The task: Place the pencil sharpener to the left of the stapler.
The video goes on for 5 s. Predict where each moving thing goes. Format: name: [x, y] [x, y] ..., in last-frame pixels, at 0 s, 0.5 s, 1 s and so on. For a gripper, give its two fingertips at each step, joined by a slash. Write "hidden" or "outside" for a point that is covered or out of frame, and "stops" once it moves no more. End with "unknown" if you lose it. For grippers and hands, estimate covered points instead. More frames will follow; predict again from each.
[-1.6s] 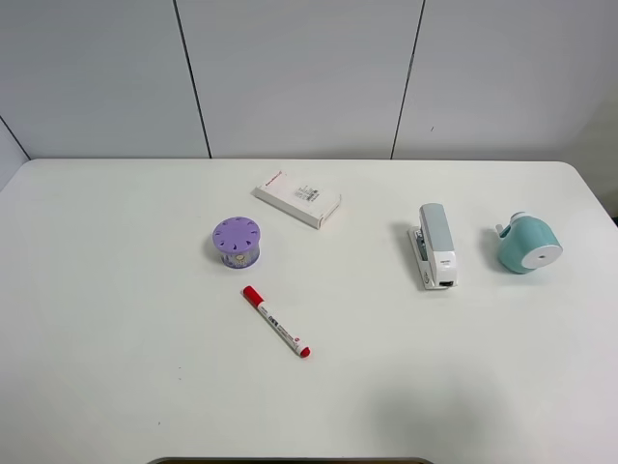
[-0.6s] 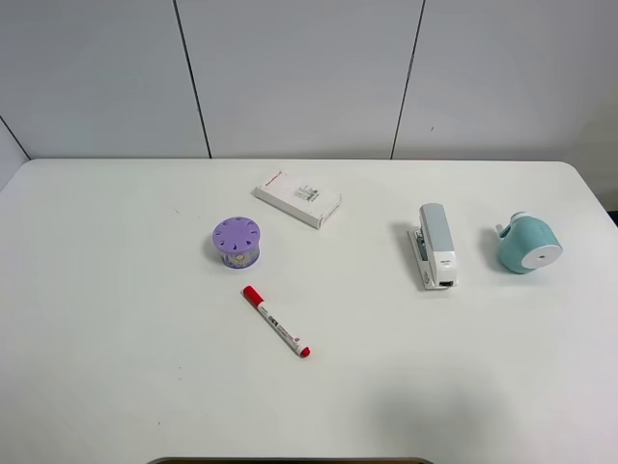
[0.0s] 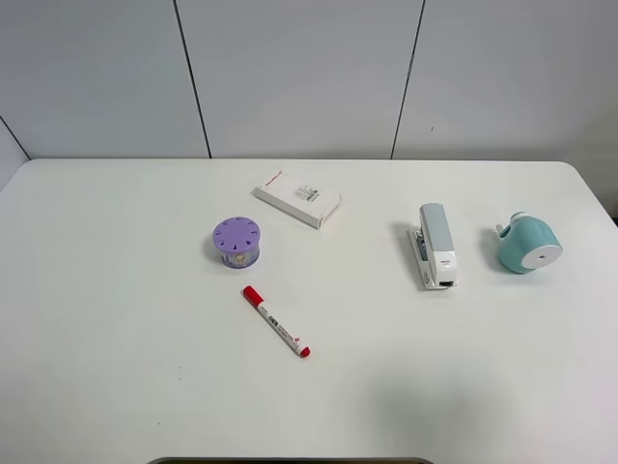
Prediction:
black robot gripper: outside outside outside outside [569, 201]/[614, 199] [545, 217]/[598, 215] [520, 234]/[582, 232] [503, 247]/[570, 245] [494, 257]/[563, 254] [498, 257]/[561, 253] [501, 256]/[559, 251]

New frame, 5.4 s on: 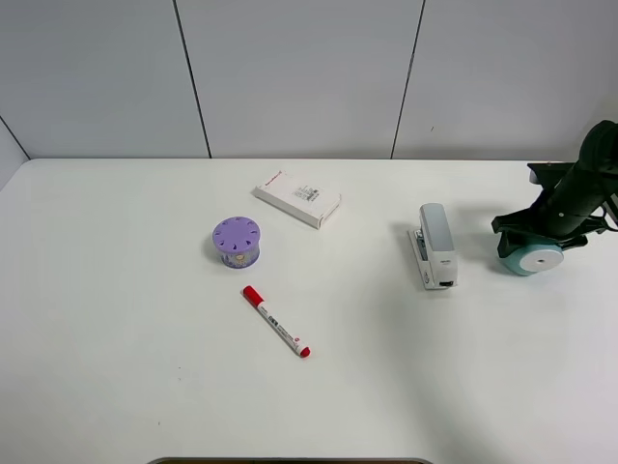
teal and white pencil sharpener: [529, 246] [538, 230] [547, 213] [499, 192] [451, 171] [404, 168] [376, 202] [369, 224] [365, 239] stops
black robot gripper: [502, 256]/[558, 250] [509, 238]/[568, 233] [517, 220]/[578, 216] [468, 200]/[530, 194] [419, 179]/[481, 172] [373, 177]/[433, 170] [348, 213]/[402, 205] [344, 237]/[395, 228] [340, 252]/[389, 243] stops

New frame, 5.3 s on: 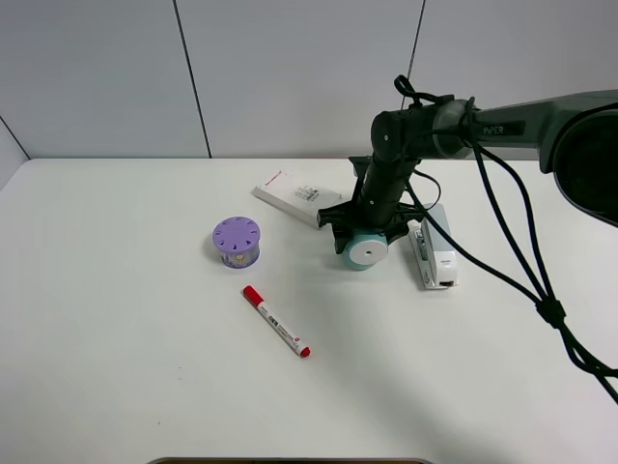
black robot gripper: [338, 253]/[387, 245] [334, 252]/[385, 247] [328, 251]/[388, 247] [331, 225]/[394, 223] [334, 198]/[401, 198] [361, 133]/[439, 132] [376, 100]/[460, 98] outside outside outside outside

